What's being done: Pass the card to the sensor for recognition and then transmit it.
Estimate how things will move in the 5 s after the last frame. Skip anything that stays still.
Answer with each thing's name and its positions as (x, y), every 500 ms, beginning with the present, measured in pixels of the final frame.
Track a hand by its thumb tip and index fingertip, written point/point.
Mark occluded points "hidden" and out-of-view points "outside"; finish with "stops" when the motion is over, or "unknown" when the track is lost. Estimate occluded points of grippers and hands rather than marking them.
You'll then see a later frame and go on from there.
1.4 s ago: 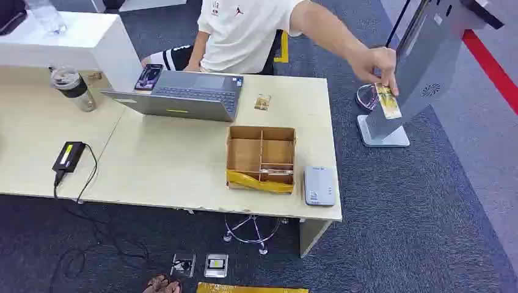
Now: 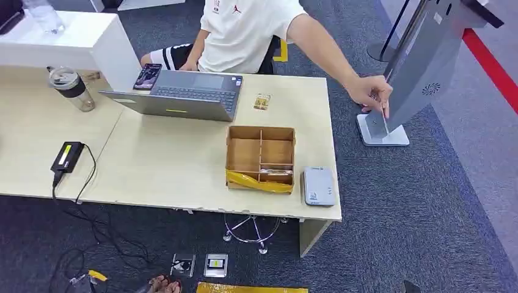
yellow printed card: (384, 119) (373, 124) (362, 128) (355, 129) (347, 102) (340, 66) (304, 61) hidden hidden (257, 111) (273, 105)
human hand on the right: (381, 109) (371, 114) (362, 119) (353, 121) (344, 97) (335, 62) (301, 62) (263, 76) (247, 95) (252, 103) (261, 95)
right robot hand: (405, 281)/(433, 292) (417, 255)/(448, 269) (430, 230)/(463, 246) (453, 171)/(481, 190) (470, 96)/(502, 111) (431, 54)/(499, 24) (312, 80)/(366, 0) (223, 142)/(223, 63) (242, 132)/(247, 55) (258, 121)/(270, 50) (267, 108)/(269, 72)
left robot hand: (134, 291)/(154, 286) (128, 292)/(151, 284) (123, 292)/(148, 282) (124, 291)/(151, 280) (130, 288)/(160, 277) (141, 281)/(168, 277) (146, 273)/(171, 278) (144, 270)/(166, 277) (149, 266)/(171, 278) (153, 263)/(176, 280) (153, 263)/(175, 280)

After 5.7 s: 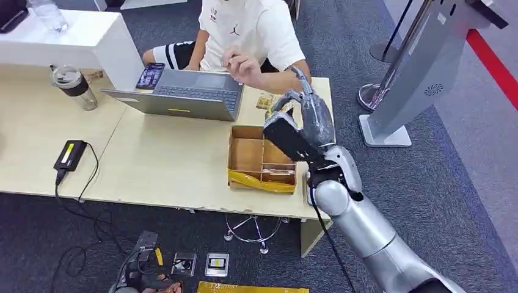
yellow printed card: (277, 111) (312, 134) (323, 160) (330, 174) (337, 180) (354, 144) (344, 72) (264, 32) (261, 51) (267, 57) hidden
human hand on the right: (229, 68) (266, 97) (268, 113) (268, 118) (267, 120) (270, 118) (269, 109) (257, 96) (255, 71) (265, 63) (272, 103)
human hand on the left: (191, 73)/(183, 75) (191, 73)/(183, 75) (191, 73)/(183, 75) (190, 72)/(182, 75) (189, 71)/(180, 74) (187, 70)/(177, 71) (180, 65)/(167, 67) (167, 60)/(155, 68) (166, 56)/(151, 56) (169, 56)/(155, 53) (177, 66)/(165, 64)
right robot hand: (273, 114)/(274, 109) (319, 138)/(318, 130) (328, 165)/(325, 158) (334, 179)/(331, 171) (340, 186)/(337, 177) (358, 150)/(354, 142) (351, 76)/(344, 69) (272, 33)/(263, 26) (264, 54)/(258, 48) (264, 62)/(269, 30) (252, 69)/(253, 14)
left robot hand: (146, 265)/(165, 277) (140, 267)/(158, 282) (132, 271)/(146, 284) (130, 272)/(144, 286) (129, 273)/(144, 287) (129, 273)/(143, 287) (132, 270)/(149, 286) (141, 259)/(164, 281) (144, 255)/(162, 277) (146, 255)/(166, 278) (144, 259)/(164, 276)

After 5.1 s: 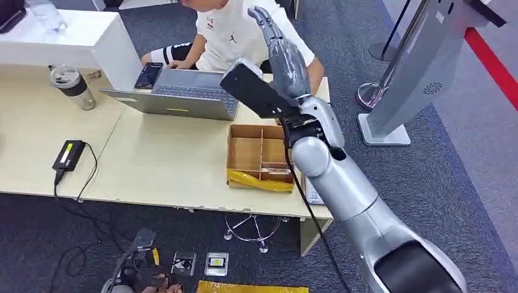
small clear-wrapped card: (277, 172) hidden hidden hidden (277, 172) (277, 172) (277, 171) (282, 160) (295, 133) (308, 106) (287, 94)
human hand on the right: (274, 113) (272, 110) (270, 108) (269, 109) (268, 109) (267, 109) (267, 109) (269, 109) (273, 108) (277, 107) (265, 91)
right robot hand: (249, 71)/(248, 11) (234, 135)/(234, 79) (229, 186)/(234, 132) (245, 186)/(252, 138) (259, 183)/(265, 139) (267, 180)/(270, 148) (271, 180)/(270, 161) (280, 168)/(278, 155) (296, 138)/(294, 128) (312, 108)/(310, 102) (291, 99)/(289, 88)
left robot hand: (143, 261)/(163, 276) (137, 266)/(155, 280) (130, 272)/(147, 285) (129, 272)/(144, 286) (130, 270)/(145, 285) (132, 266)/(147, 282) (135, 261)/(149, 279) (136, 258)/(152, 277) (137, 257)/(153, 277) (138, 256)/(154, 276) (143, 252)/(157, 269)

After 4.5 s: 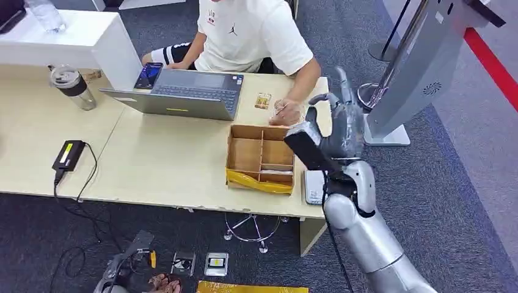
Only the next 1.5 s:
small clear-wrapped card: (308, 106) (287, 94) (266, 81) (249, 71)
human hand on the right: (277, 107) (265, 91) (254, 74) (244, 62)
right robot hand: (312, 108)/(310, 102) (291, 99)/(289, 88) (270, 89)/(268, 73) (253, 82)/(252, 62)
left robot hand: (138, 256)/(154, 276) (143, 252)/(157, 269) (147, 248)/(160, 263) (151, 244)/(163, 257)

